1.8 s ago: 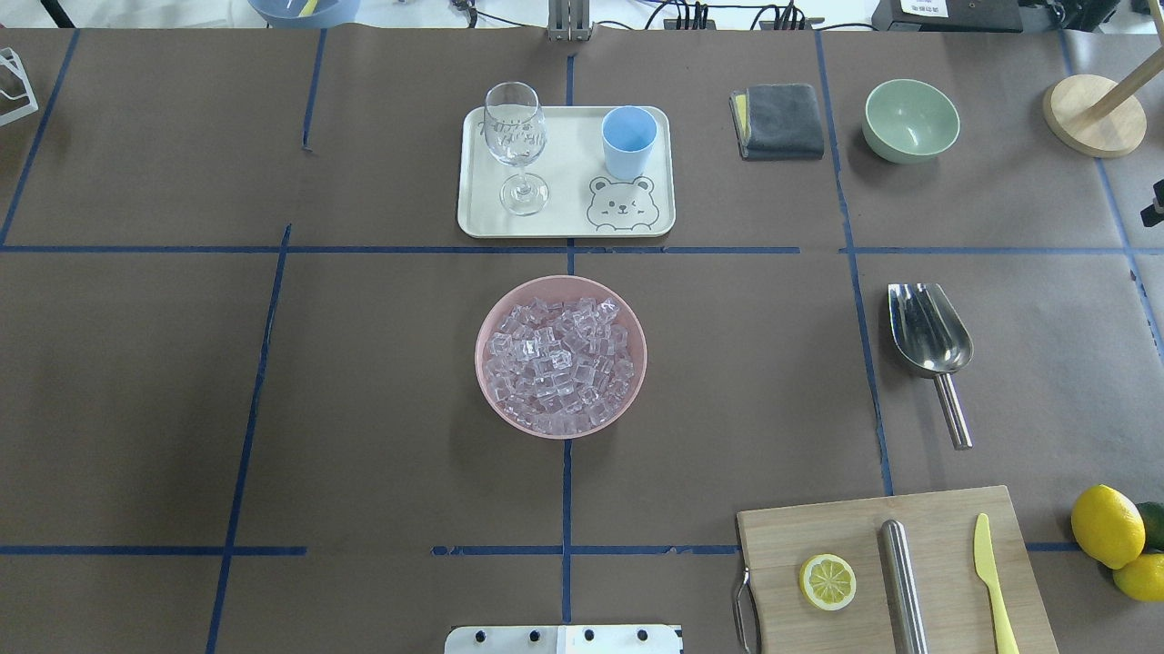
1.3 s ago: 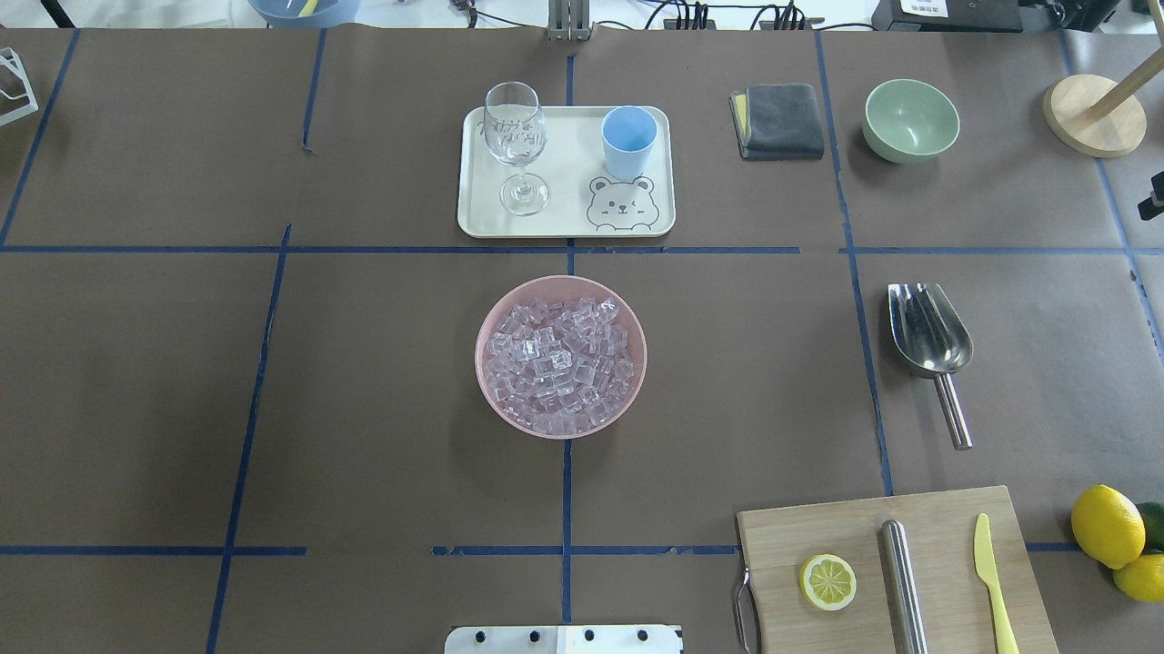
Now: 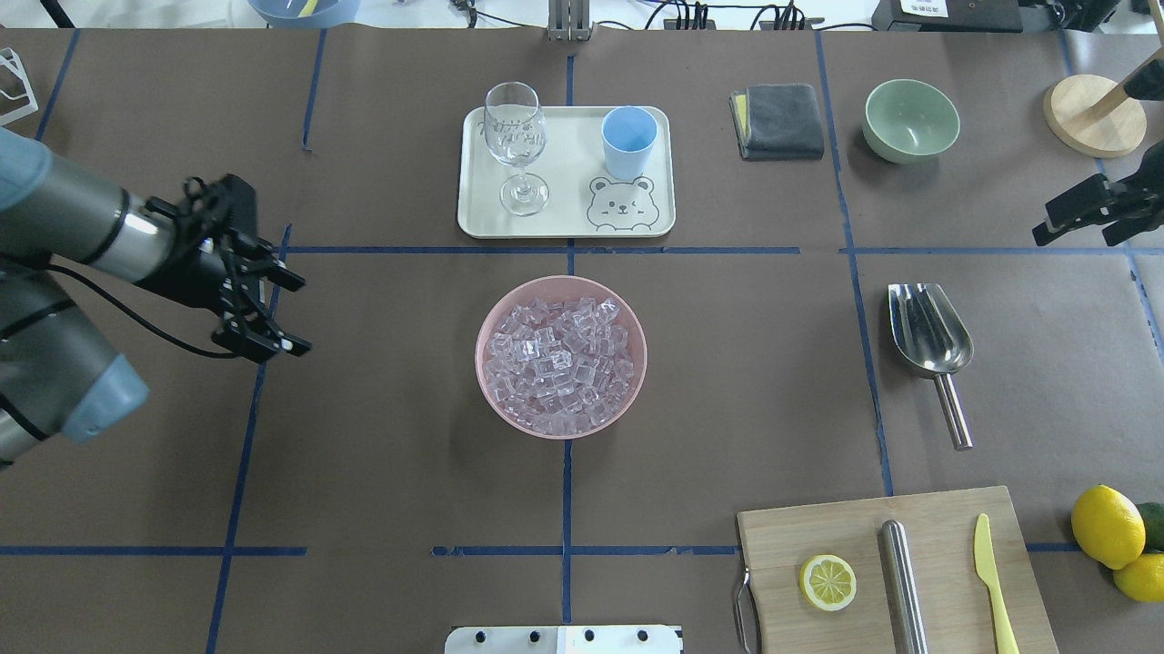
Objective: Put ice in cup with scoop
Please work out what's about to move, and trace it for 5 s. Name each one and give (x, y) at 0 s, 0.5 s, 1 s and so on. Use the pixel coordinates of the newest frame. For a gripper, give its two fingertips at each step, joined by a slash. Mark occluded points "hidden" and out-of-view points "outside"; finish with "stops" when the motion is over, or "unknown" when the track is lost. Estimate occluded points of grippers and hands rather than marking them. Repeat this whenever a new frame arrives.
metal ice scoop: (933, 345) (933, 345) (933, 345) (933, 345) (933, 345) (933, 345) (934, 343) (937, 338) (910, 320) (787, 294) (721, 311)
robot's left gripper: (296, 290)/(299, 348) (412, 339)/(412, 402) (440, 341)/(443, 404) (443, 340)/(446, 403) (442, 339)/(445, 403) (441, 337)/(445, 401) stops
robot's right gripper: (1038, 240)/(1103, 240) (970, 283)/(1035, 280) (941, 350)/(1010, 354) (933, 411)/(1007, 414) (924, 427)/(996, 430) (901, 421)/(967, 425) (912, 420)/(956, 422) (933, 416)/(949, 417) (911, 401)/(928, 402) (801, 370)/(819, 368) (738, 372)/(756, 362)

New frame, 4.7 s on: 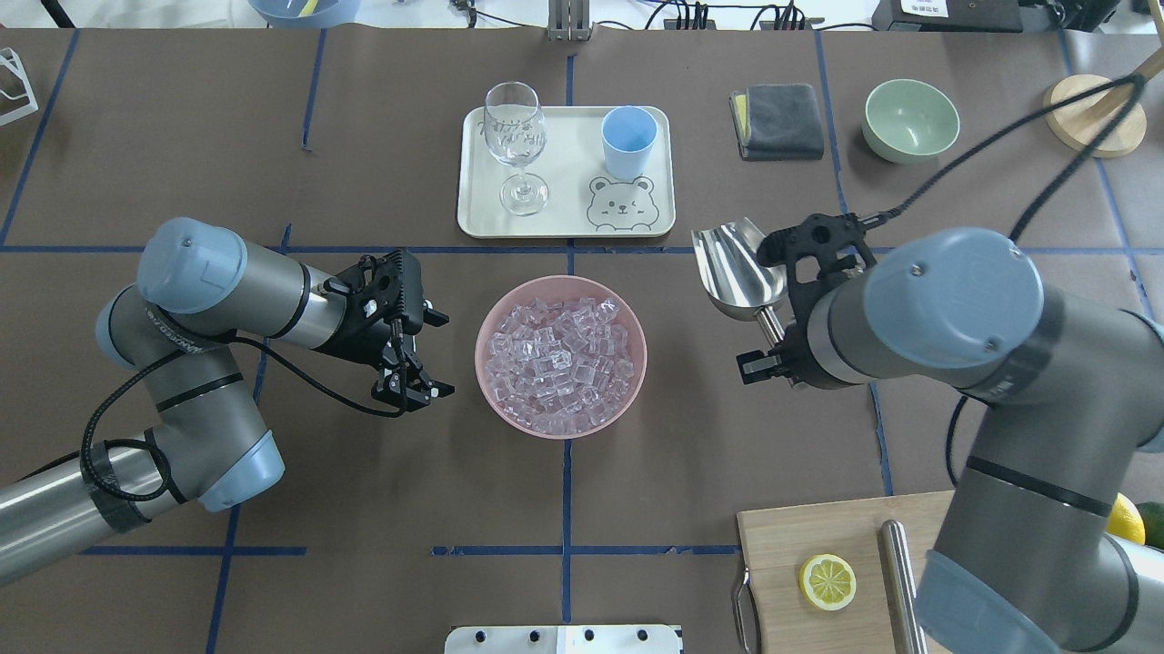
metal ice scoop: (744, 285) (711, 322) (678, 359) (657, 374) hidden hidden (639, 364) (623, 367) (613, 369) hidden hidden
robot's right gripper: (768, 367)/(786, 362) (739, 383)/(756, 371) (752, 409)/(764, 392) (740, 405)/(750, 387) (732, 399)/(741, 380) (708, 391)/(717, 373) (705, 390)/(714, 372) (682, 394)/(691, 377) (672, 398)/(680, 382) (688, 407)/(696, 391) (705, 420)/(712, 404)

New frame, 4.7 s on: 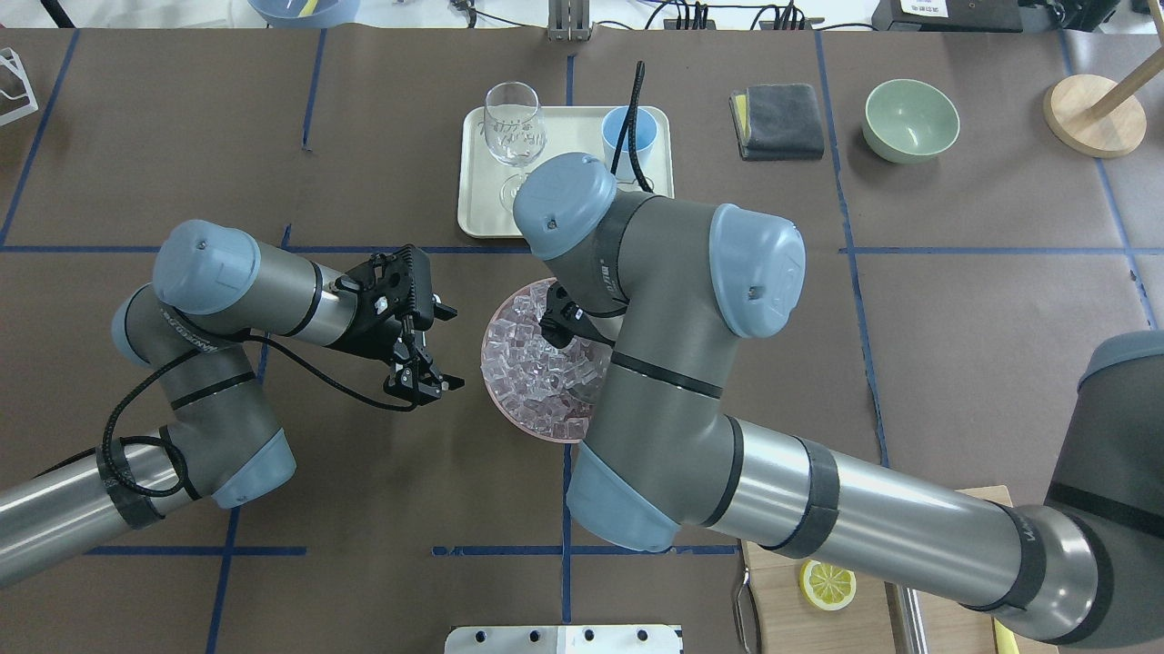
metal ice scoop: hidden hidden hidden (617, 382) (618, 380) (617, 378) (621, 377) (623, 370) (621, 354) (619, 339) (636, 301)
robot's left gripper: (452, 322)/(457, 386) (455, 319)/(459, 383) (453, 315)/(458, 379) (453, 310)/(458, 375) (455, 306)/(460, 372) (454, 303)/(459, 369) (454, 303)/(459, 369) (454, 300)/(459, 367) (452, 298)/(458, 364) (452, 296)/(457, 362) (447, 289)/(453, 355)
robot's right gripper: (694, 411)/(701, 395) (707, 421)/(714, 405) (704, 425)/(710, 409) (690, 421)/(696, 406) (704, 422)/(710, 406) (695, 417)/(701, 401) (703, 419)/(709, 403) (710, 421)/(716, 405) (709, 422)/(714, 406) (693, 406)/(700, 390) (706, 367)/(715, 353)

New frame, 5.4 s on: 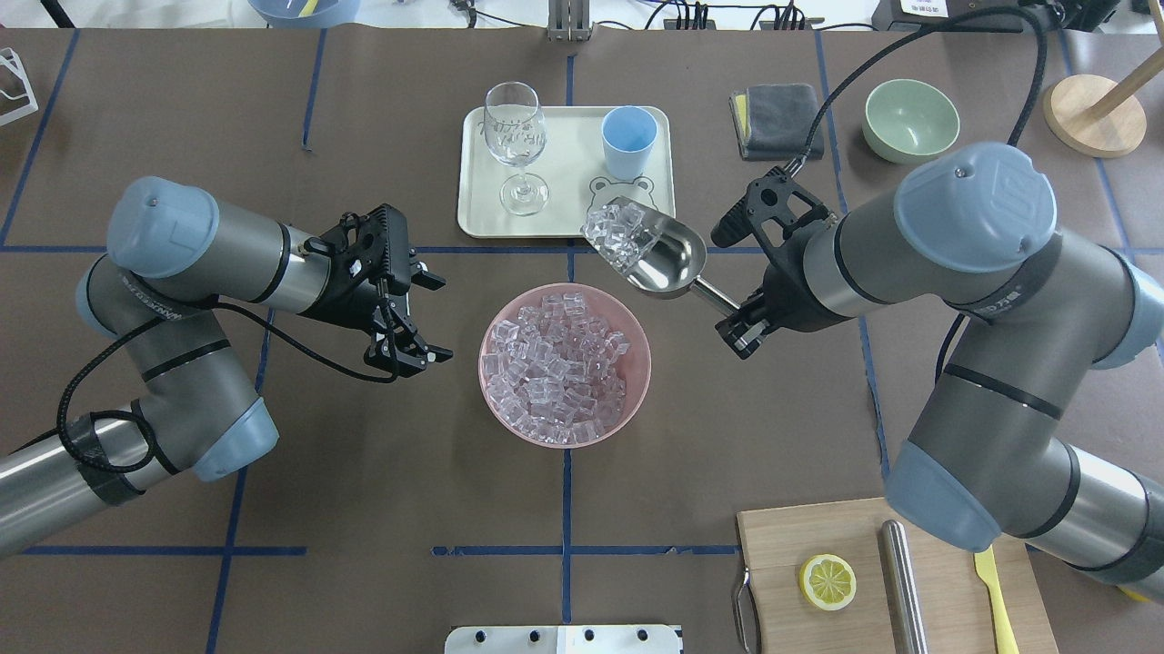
metal ice scoop: (660, 256) (684, 213) (689, 174) (689, 157) (687, 153) (687, 150) (686, 145) (709, 151) (810, 179) (934, 221) (998, 266)
robot's left gripper: (441, 291)/(446, 357) (432, 302)/(435, 368) (426, 307)/(429, 372) (426, 308)/(429, 374) (426, 307)/(428, 373) (426, 306)/(429, 372) (427, 306)/(429, 372) (424, 306)/(427, 371) (391, 284)/(396, 349) (304, 250)/(311, 313) (201, 213)/(209, 274)
robot's right gripper: (721, 332)/(732, 320) (728, 297)/(741, 288) (726, 249)/(741, 242) (728, 236)/(743, 230) (729, 215)/(744, 208) (733, 206)/(748, 198) (737, 196)/(753, 187) (750, 200)/(766, 192) (849, 243)/(866, 237) (955, 295)/(973, 292) (1017, 342)/(1035, 341)

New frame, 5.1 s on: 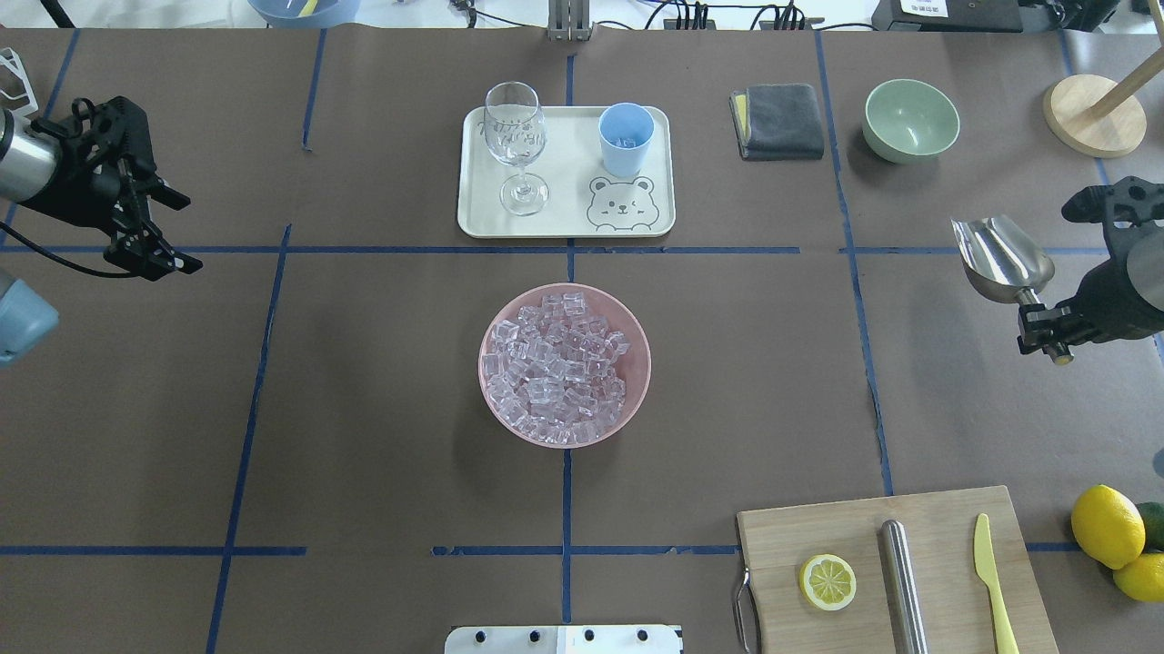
metal ice scoop: (1008, 273) (984, 294) (960, 315) (936, 336) stops
robot's left gripper: (188, 210)/(198, 269) (126, 192)/(150, 244) (73, 179)/(109, 228) (61, 179)/(98, 229) (64, 174)/(101, 224) (51, 175)/(92, 224) outside outside outside outside outside
robot's right gripper: (1020, 347)/(1038, 346) (985, 384)/(1002, 383) (947, 405)/(964, 404) (943, 415)/(959, 413) (938, 414)/(956, 414) (914, 414)/(971, 413) (943, 372)/(1013, 376) (1104, 285)/outside outside outside outside

